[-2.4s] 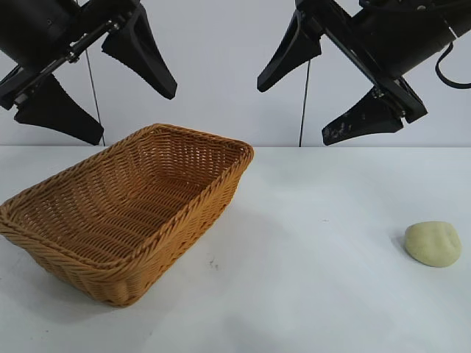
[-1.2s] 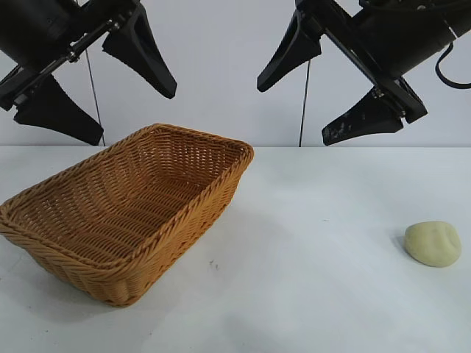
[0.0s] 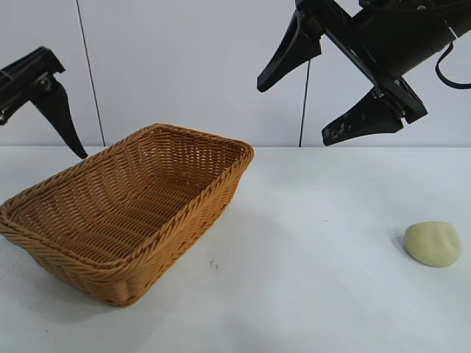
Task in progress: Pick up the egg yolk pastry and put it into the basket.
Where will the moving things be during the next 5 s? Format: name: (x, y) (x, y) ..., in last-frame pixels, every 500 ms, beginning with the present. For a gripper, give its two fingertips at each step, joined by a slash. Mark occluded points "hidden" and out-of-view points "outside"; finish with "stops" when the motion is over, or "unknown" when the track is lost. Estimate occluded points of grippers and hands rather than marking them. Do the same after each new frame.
wicker basket: (128, 211) (128, 211) (142, 211) (174, 197) (202, 193) (208, 219) (216, 227) stops
left gripper: (0, 219)/(85, 157) (18, 289)/(99, 217) (46, 288)/(86, 243) (73, 245)/(85, 228) (81, 204)/(101, 203) (82, 214)/(107, 219) (90, 225)/(116, 231) (76, 230)/(143, 214) (34, 163)/(114, 155) (5, 143)/(46, 140) outside

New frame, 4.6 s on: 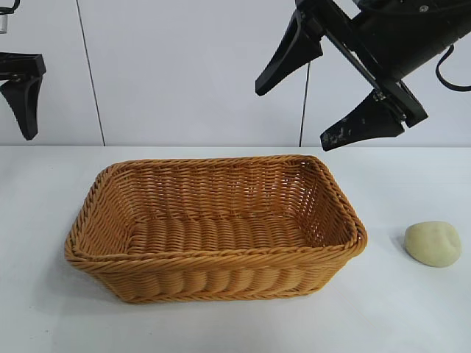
pale yellow egg yolk pastry: (433, 243) (433, 243) (433, 243) (433, 243) (433, 243) (433, 243) (433, 243) (433, 243) (433, 243) (431, 192) (386, 146)
right gripper: (258, 93)/(323, 147) (258, 94)/(323, 148) (258, 95)/(322, 149) (258, 95)/(322, 149) (258, 95)/(322, 149) (284, 108)/(357, 145) (389, 133)/(462, 148) (392, 201)/(470, 215) (399, 243)/(465, 253) (427, 198)/(443, 193) (382, 153)/(399, 146)

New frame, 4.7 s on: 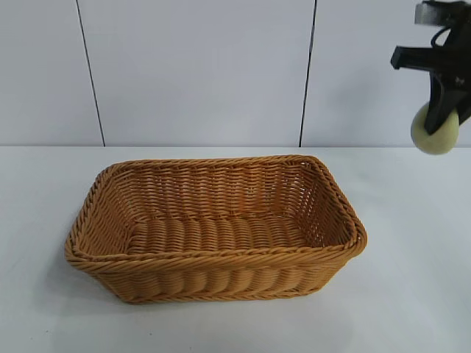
pale yellow egg yolk pastry: (434, 128) (349, 161) (263, 193) (214, 216) (212, 227) stops
right gripper: (430, 134)/(447, 128) (345, 167)/(361, 161) (260, 201)/(275, 194) (208, 207)/(239, 199) (196, 178)/(265, 168) (254, 123)/(325, 122) (327, 126)/(391, 125) (400, 129)/(458, 129) (470, 163)/(470, 163) outside outside

